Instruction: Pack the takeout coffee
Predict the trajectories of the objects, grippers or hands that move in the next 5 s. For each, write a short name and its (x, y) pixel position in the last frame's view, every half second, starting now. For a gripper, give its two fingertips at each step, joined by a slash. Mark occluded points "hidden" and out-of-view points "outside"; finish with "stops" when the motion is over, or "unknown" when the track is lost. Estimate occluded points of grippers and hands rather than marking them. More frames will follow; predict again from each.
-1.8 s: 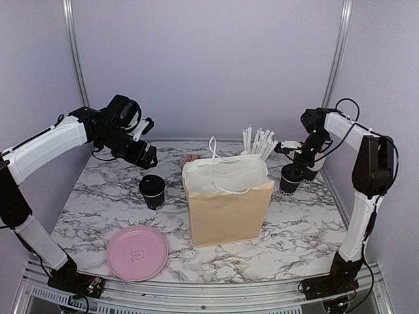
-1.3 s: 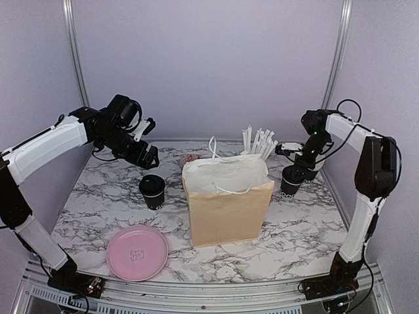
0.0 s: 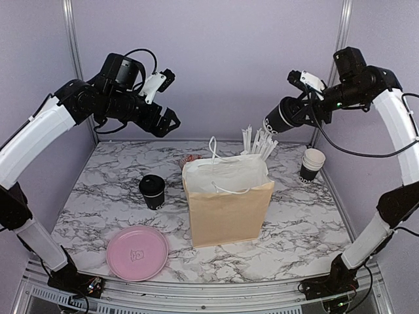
black lidded coffee cup: (284, 116) (265, 83) (251, 90) (250, 95) (256, 139) (250, 165) (245, 173) (241, 180) (239, 184) (237, 197) (240, 210)
robot's left gripper: (155, 110)/(178, 124) (146, 111)/(169, 126) (143, 115)/(168, 129) (146, 111)/(170, 123) (145, 111)/(169, 123) (183, 138)/(199, 151) (194, 153)/(206, 165) (198, 152)/(208, 163) (196, 144)/(210, 159) (177, 123)/(195, 141) (176, 130)/(193, 147)
robot's right gripper: (293, 120)/(297, 104) (283, 90)/(285, 71) (274, 98)/(271, 75) (274, 103)/(271, 80) (279, 143)/(273, 121) (272, 168)/(263, 143) (256, 181)/(248, 158) (255, 184)/(246, 161) (253, 187)/(244, 163) (252, 201)/(241, 178) (259, 215)/(248, 191)

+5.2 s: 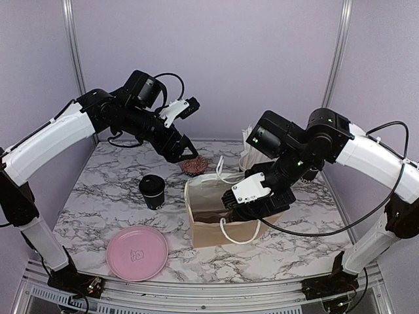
black lidded coffee cup: (241, 215) (240, 213) (240, 215) (240, 215) (240, 213) (240, 214) (240, 216) (240, 218) (248, 230) (252, 235) (252, 233)
brown paper bag: (231, 209) (231, 209) (231, 209) (231, 209) (231, 209) (231, 209) (231, 210) (233, 211) (240, 228) (245, 239) (245, 238)
robot's left gripper: (180, 139)/(196, 156) (191, 153)/(204, 170) (189, 162)/(202, 179) (187, 165)/(199, 182) (184, 156)/(197, 173) (185, 154)/(198, 172) (183, 150)/(197, 168) (187, 144)/(201, 161) (199, 161)/(211, 178) (204, 174)/(216, 190) (209, 184)/(220, 199)
robot's right gripper: (258, 216)/(247, 192) (253, 216)/(243, 192) (253, 219)/(243, 195) (251, 219)/(241, 196) (252, 217)/(243, 193) (254, 223)/(244, 200) (252, 220)/(242, 198) (254, 215)/(244, 190) (270, 238)/(256, 214) (273, 237)/(262, 214) (272, 236)/(261, 212)

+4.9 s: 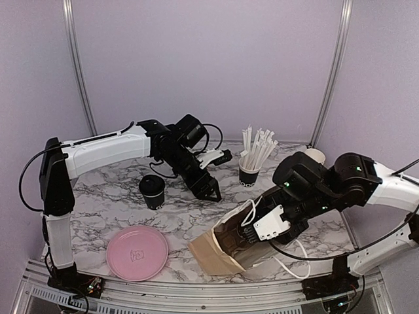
black lidded coffee cup: (252, 231) (253, 237) (241, 231) (238, 221) (252, 231) (260, 231) (258, 228) (254, 228) (250, 229) (246, 230) (240, 232)
robot's left gripper: (208, 186)/(219, 200) (200, 177)/(212, 193) (172, 219)/(172, 220) (197, 243)/(197, 244) (197, 218)/(200, 223) (208, 188)/(215, 195) (215, 192)/(222, 200) (220, 200)/(226, 208) stops
robot's right gripper: (269, 235)/(258, 211) (276, 246)/(264, 222) (263, 237)/(255, 212) (258, 230)/(253, 203) (270, 239)/(262, 213) (278, 239)/(268, 215) (278, 240)/(269, 217) (272, 235)/(265, 212) (267, 231)/(260, 208) (264, 230)/(258, 208) (260, 231)/(253, 210)

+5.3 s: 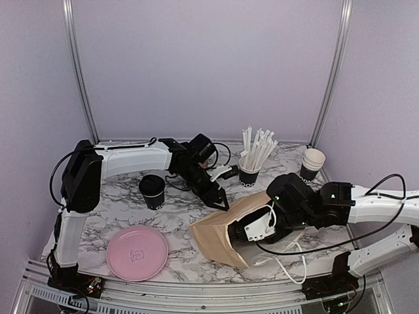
black lidded coffee cup: (237, 232) (237, 236) (237, 239) (237, 242) (238, 241) (239, 240) (243, 235) (249, 229) stops
brown paper bag: (244, 230) (241, 233) (239, 235) (237, 237) (235, 235) (234, 234) (239, 229) (246, 223) (246, 223) (246, 222) (246, 218)
robot's left gripper: (220, 203)/(227, 210) (199, 187)/(207, 195) (185, 186)/(195, 195) (185, 184)/(194, 192) (184, 183)/(194, 191) (174, 166)/(189, 178) (171, 147)/(190, 160) (183, 138)/(199, 154) (214, 160)/(228, 178) (228, 174)/(235, 183) (235, 180)/(235, 180)
robot's right gripper: (258, 231)/(251, 210) (256, 234)/(245, 213) (260, 243)/(246, 224) (254, 242)/(240, 224) (250, 243)/(236, 227) (248, 242)/(237, 225) (254, 236)/(243, 216) (257, 233)/(243, 208) (259, 218)/(244, 191) (269, 188)/(259, 161) (301, 148)/(303, 133)

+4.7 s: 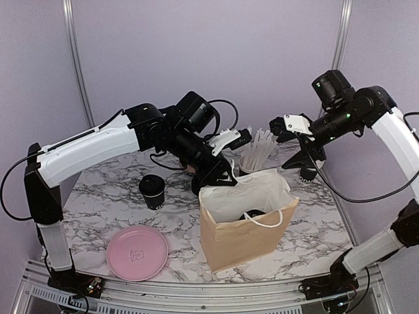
black lidded coffee cup: (153, 192) (153, 192) (153, 192) (153, 192) (153, 192) (153, 192) (153, 192) (154, 184) (153, 162) (154, 142) (166, 136)
robot's left gripper: (232, 179)/(235, 184) (240, 176)/(240, 176) (206, 150)/(220, 172) (144, 160)/(166, 173) (145, 171)/(166, 183) (141, 174)/(162, 184) (143, 178)/(161, 187) (145, 177)/(161, 185) (146, 160)/(163, 167) (136, 130)/(154, 134) (145, 121)/(162, 124)
robot's right gripper: (283, 167)/(278, 142) (303, 149)/(307, 140) (299, 149)/(304, 139) (288, 159)/(289, 147) (286, 167)/(287, 154) (286, 167)/(287, 154) (287, 168)/(287, 156) (286, 168)/(287, 156) (287, 149)/(287, 136) (275, 159)/(269, 141) (255, 178)/(248, 163)

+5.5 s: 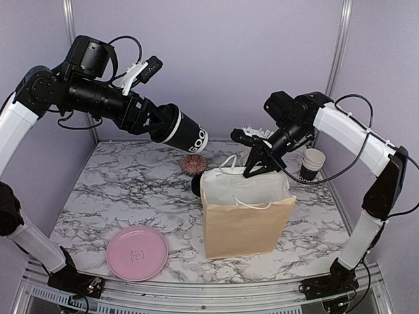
black lidded coffee cup: hidden (261, 219) (259, 222) (259, 222) (261, 223) (262, 233) (263, 236) (261, 241) (260, 244) stops
black lidded coffee cup: (179, 130) (204, 151) (229, 169) (232, 186) (234, 208) (238, 232) (235, 237) hidden hidden hidden (219, 239)
brown paper bag: (246, 213) (257, 210) (252, 212) (252, 211) (254, 214) (256, 230) (256, 233) (251, 244) (247, 248) (244, 248) (243, 249)
robot's left gripper: (155, 114)/(168, 123) (181, 130)/(190, 146) (211, 147)/(221, 166) (220, 165)/(230, 188) (224, 188)/(233, 215) (232, 209)/(239, 238) (232, 210)/(238, 241) (222, 229)/(226, 259) (226, 218)/(231, 247) (223, 225)/(227, 252) (222, 224)/(226, 250)
robot's right gripper: (245, 176)/(244, 175) (257, 177)/(257, 177) (255, 178)/(255, 178) (259, 183)/(255, 173) (274, 159)/(271, 146) (267, 184)/(265, 172) (266, 187)/(265, 175) (259, 191)/(259, 180) (254, 200)/(255, 190) (248, 215)/(248, 205) (245, 220)/(246, 210)

